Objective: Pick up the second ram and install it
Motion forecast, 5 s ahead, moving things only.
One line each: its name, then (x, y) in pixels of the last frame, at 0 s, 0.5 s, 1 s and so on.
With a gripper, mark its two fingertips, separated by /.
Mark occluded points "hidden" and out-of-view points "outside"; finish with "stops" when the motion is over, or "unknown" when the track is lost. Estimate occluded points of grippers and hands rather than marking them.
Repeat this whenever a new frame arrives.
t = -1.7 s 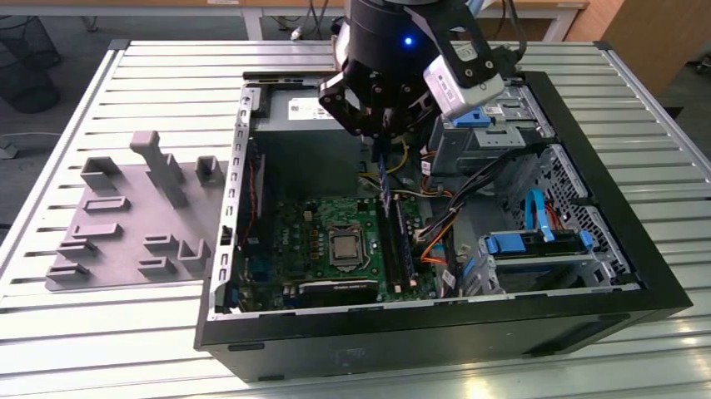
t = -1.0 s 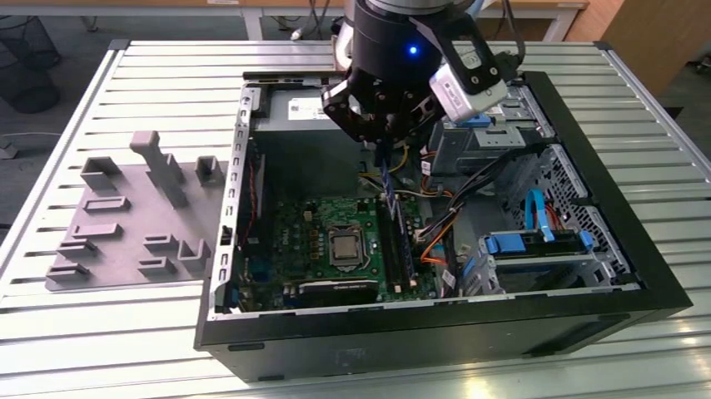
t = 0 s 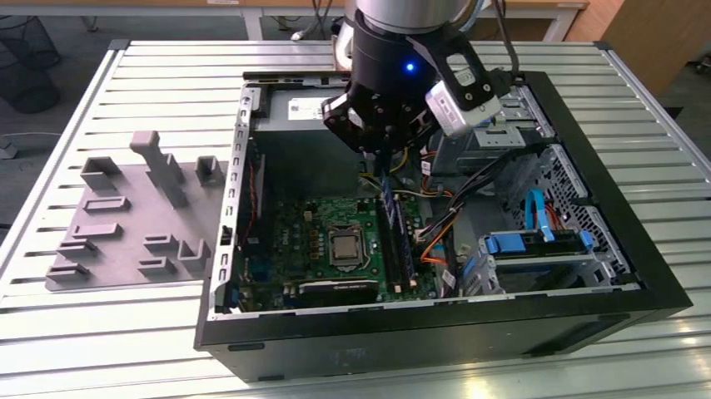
RAM stick: (386, 190) (385, 196) (385, 201) (386, 204) (386, 208) (387, 211) (387, 215) (387, 220) stops
gripper: (381, 180)/(378, 181) (381, 186)/(378, 186) (381, 190)/(378, 190) (381, 190)/(378, 191) (385, 194)/(382, 194) (384, 198)/(381, 198) (384, 204)/(381, 204) (384, 208)/(381, 208) stops

